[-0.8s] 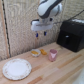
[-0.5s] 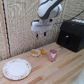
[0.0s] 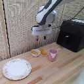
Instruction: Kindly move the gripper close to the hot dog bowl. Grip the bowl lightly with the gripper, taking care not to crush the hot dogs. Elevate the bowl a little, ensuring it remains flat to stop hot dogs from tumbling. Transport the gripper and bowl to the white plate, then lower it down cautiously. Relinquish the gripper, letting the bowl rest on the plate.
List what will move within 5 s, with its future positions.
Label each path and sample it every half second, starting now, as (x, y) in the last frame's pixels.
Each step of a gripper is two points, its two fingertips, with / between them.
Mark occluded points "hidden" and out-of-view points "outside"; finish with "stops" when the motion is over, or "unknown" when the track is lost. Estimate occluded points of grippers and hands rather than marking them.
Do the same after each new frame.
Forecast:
small white bowl: (36, 53) (36, 53) (36, 53) (36, 53) (36, 52) (37, 52) (36, 48) (35, 43) (34, 38) (26, 40) (19, 44)
yellow-orange hot dog: (35, 52) (35, 52) (35, 52) (35, 52) (35, 52) (36, 51) (36, 47) (35, 42) (33, 36) (25, 39) (18, 43)
gripper: (45, 39)/(38, 40) (44, 44)/(38, 45) (44, 48)/(38, 49) (45, 51)/(38, 52) (44, 51)/(40, 52) (42, 51)/(41, 51) (42, 48)/(41, 48) (41, 42)/(41, 42) (39, 36)/(38, 36) (31, 34)/(31, 34) (24, 41)/(24, 41)

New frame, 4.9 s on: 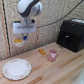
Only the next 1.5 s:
small white bowl: (19, 42) (18, 51) (17, 61) (16, 66)
yellow-orange hot dog: (18, 41) (17, 50) (16, 60) (15, 65)
gripper: (25, 39)/(25, 39) (22, 50)/(21, 50) (21, 59)/(21, 60) (20, 64)/(20, 64)

